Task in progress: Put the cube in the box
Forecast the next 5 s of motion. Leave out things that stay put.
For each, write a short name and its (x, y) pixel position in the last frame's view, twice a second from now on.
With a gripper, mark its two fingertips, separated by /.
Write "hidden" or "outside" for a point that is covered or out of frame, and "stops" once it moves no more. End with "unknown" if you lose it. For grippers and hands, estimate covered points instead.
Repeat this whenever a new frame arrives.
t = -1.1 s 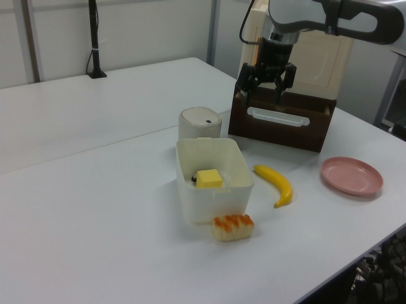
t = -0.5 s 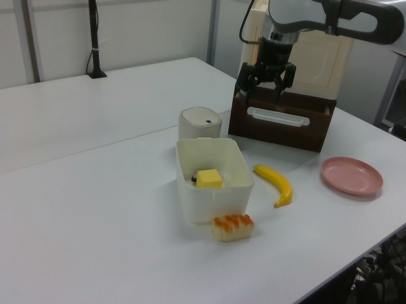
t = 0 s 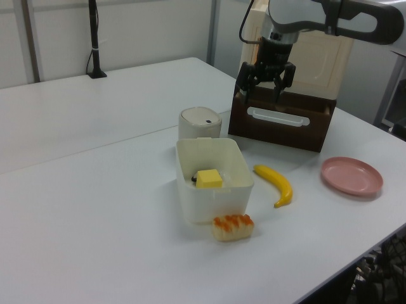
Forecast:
gripper: (272, 101)/(244, 102) (265, 102)/(237, 101) (259, 116)/(232, 112) (251, 132)/(225, 126) (243, 138)/(217, 132) (230, 145)/(205, 140) (224, 151)/(199, 146) (224, 153)/(199, 148) (227, 157)/(202, 153) (228, 158)/(202, 154) (228, 162)/(203, 159)

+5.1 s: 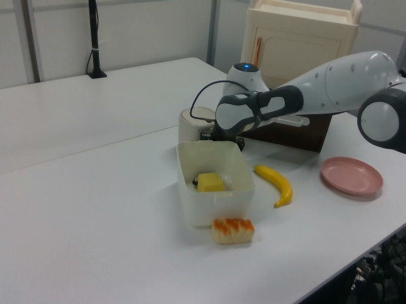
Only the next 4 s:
purple cube: hidden (216, 150) (213, 130) (208, 115) (216, 125) (227, 162) (230, 175) stops
gripper: (226, 163)/(204, 160) (222, 160)/(207, 158) (221, 128)/(206, 125) (214, 115)/(198, 112) (229, 130)/(211, 131) (239, 131)/(210, 133) (249, 113)/(219, 114) (268, 93)/(240, 95) (290, 92)/(262, 94)

